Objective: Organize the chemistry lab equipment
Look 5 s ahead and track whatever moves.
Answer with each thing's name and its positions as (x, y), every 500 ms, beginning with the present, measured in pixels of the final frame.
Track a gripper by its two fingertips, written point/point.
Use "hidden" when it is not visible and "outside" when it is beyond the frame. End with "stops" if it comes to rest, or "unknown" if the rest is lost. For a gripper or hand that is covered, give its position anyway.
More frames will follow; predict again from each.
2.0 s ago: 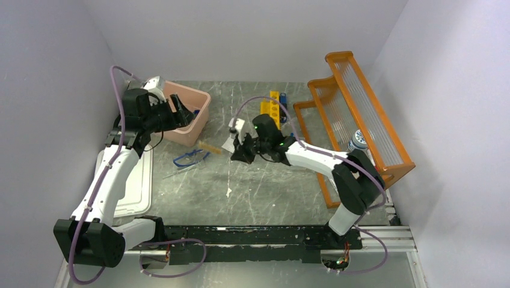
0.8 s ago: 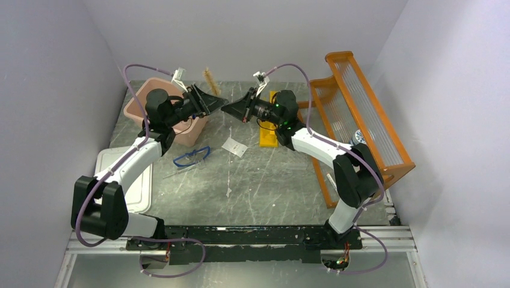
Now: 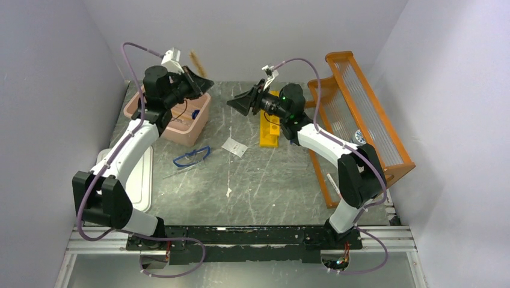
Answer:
tan test tube brush: (201, 70) (165, 113) (167, 118) stops
thin clear glass rod: (181, 171) (181, 171) (181, 171) (181, 171) (181, 171) (181, 171) (181, 171) (181, 171) (181, 171) (192, 165) (213, 155)
robot's left gripper: (212, 82)/(212, 82) (180, 97)/(180, 97) (182, 106)/(184, 104) (178, 99)/(183, 95) (194, 86)/(204, 84) (171, 96)/(184, 93) (160, 109)/(173, 105) (142, 105)/(160, 97) (141, 103)/(159, 96) (144, 103)/(162, 96) (173, 104)/(189, 98)
robot's right gripper: (228, 102)/(234, 97) (236, 103)/(246, 99) (240, 102)/(250, 97) (240, 101)/(250, 96) (230, 127)/(241, 121) (206, 158)/(213, 150) (190, 166)/(195, 160) (190, 173)/(195, 164) (199, 173)/(201, 168) (206, 170)/(206, 170) (225, 161)/(225, 160)

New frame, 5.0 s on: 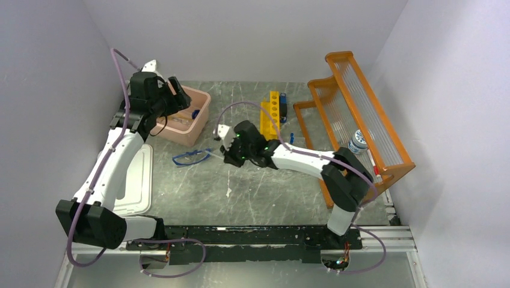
thin clear glass rod: (214, 154) (224, 120) (227, 116) (226, 113) (210, 109) (190, 104) (180, 105) (179, 110) (177, 115) stops
robot's left gripper: (173, 104)/(190, 98) (209, 108)/(220, 105) (225, 115)/(230, 113) (227, 114)/(227, 113) (194, 88)/(194, 88) (178, 94)/(178, 93) (181, 105)/(181, 105) (178, 107)/(180, 104) (173, 104)/(178, 98) (153, 85)/(163, 78) (154, 88)/(167, 83)
robot's right gripper: (225, 160)/(225, 160) (233, 125)/(234, 125) (227, 121)/(228, 120) (225, 121)/(227, 120) (229, 108)/(239, 104) (237, 110)/(248, 106) (242, 109)/(254, 105) (246, 108)/(257, 105) (245, 110)/(256, 107) (225, 131)/(235, 125) (208, 151)/(218, 145)

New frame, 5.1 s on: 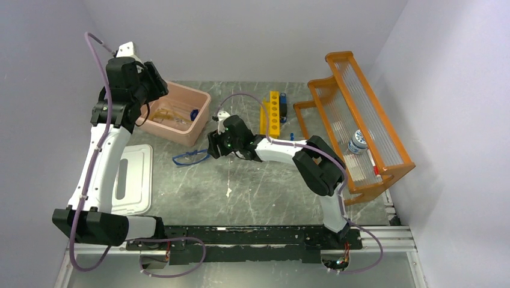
blue safety glasses: (192, 158) (192, 158) (193, 158) (205, 160) (217, 162) (226, 166) (227, 165) (225, 158) stops
robot's left gripper: (152, 88)/(166, 83) (154, 90)/(168, 86) (159, 92)/(173, 87) (167, 93)/(180, 89) (217, 126)/(227, 129) (224, 152)/(231, 154) (227, 158)/(232, 160) (221, 153)/(232, 157) (226, 150)/(231, 153) (227, 151)/(229, 152) (222, 148)/(229, 153)
robot's right gripper: (208, 152)/(218, 146) (208, 155)/(215, 151) (206, 154)/(212, 152) (214, 151)/(215, 151) (230, 152)/(231, 151) (238, 154)/(238, 153) (237, 154)/(238, 153) (238, 147)/(239, 147) (237, 149)/(238, 149) stops

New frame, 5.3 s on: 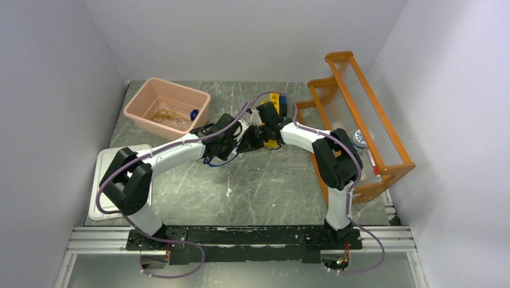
blue safety glasses: (222, 156) (227, 159) (231, 143) (199, 119) (173, 101) (177, 108) (179, 110) (177, 107) (177, 107) hidden hidden
robot's left gripper: (222, 150)/(226, 153) (224, 152)/(224, 152) (226, 137)/(226, 138) (187, 104)/(188, 104) (167, 106)/(167, 106) (169, 114)/(170, 113) (168, 112)/(172, 106) (157, 91)/(169, 80) (197, 110)/(208, 108) (204, 120)/(214, 120) (200, 129)/(210, 128)
robot's right gripper: (238, 151)/(239, 151) (237, 148)/(243, 149) (251, 120)/(259, 121) (258, 108)/(267, 110) (259, 110)/(269, 111) (261, 109)/(270, 109) (260, 110)/(270, 109) (232, 123)/(244, 119) (234, 148)/(246, 144) (237, 148)/(242, 145) (239, 148)/(239, 148)

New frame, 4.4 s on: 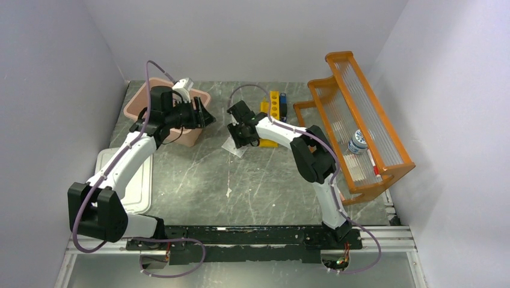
small white packet: (234, 146) (234, 147) (233, 151) (233, 151) (231, 148) (222, 136) (211, 123) (177, 104) (171, 118) (174, 120) (176, 121)
robot's left gripper: (205, 119)/(215, 119) (200, 128)/(210, 127) (199, 130)/(209, 128) (198, 135)/(208, 133) (204, 141)/(215, 137) (216, 137)/(220, 134) (214, 124)/(214, 124) (175, 106)/(175, 106) (173, 117)/(175, 115) (155, 109)/(164, 103) (137, 154)/(155, 142)
robot's right gripper: (237, 148)/(243, 145) (239, 147)/(239, 147) (235, 152)/(244, 147) (237, 151)/(237, 151) (234, 147)/(234, 147) (223, 132)/(223, 132) (221, 129)/(229, 125) (223, 118)/(231, 113) (226, 119)/(235, 114) (226, 119)/(236, 115) (227, 121)/(236, 120)

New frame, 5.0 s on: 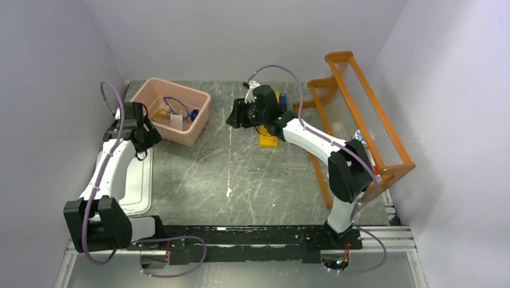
white bin lid: (122, 181) (122, 181) (128, 180) (141, 179) (145, 183) (153, 182) (160, 184) (161, 186) (160, 182) (166, 168) (180, 148)
robot's left gripper: (137, 153)/(155, 141) (142, 176)/(158, 162) (152, 173)/(162, 162) (163, 169)/(170, 162) (166, 167)/(167, 166) (172, 159)/(172, 159) (177, 162)/(178, 162) (180, 158)/(180, 158) (157, 145)/(166, 136) (145, 117)/(158, 107) (161, 136)/(176, 125)
robot's right gripper: (227, 121)/(236, 120) (230, 128)/(239, 127) (233, 129)/(242, 127) (234, 129)/(243, 127) (234, 129)/(243, 127) (223, 142)/(232, 142) (190, 177)/(200, 174) (192, 184)/(194, 184) (191, 180)/(192, 179) (193, 147)/(194, 146) (196, 141)/(197, 141)

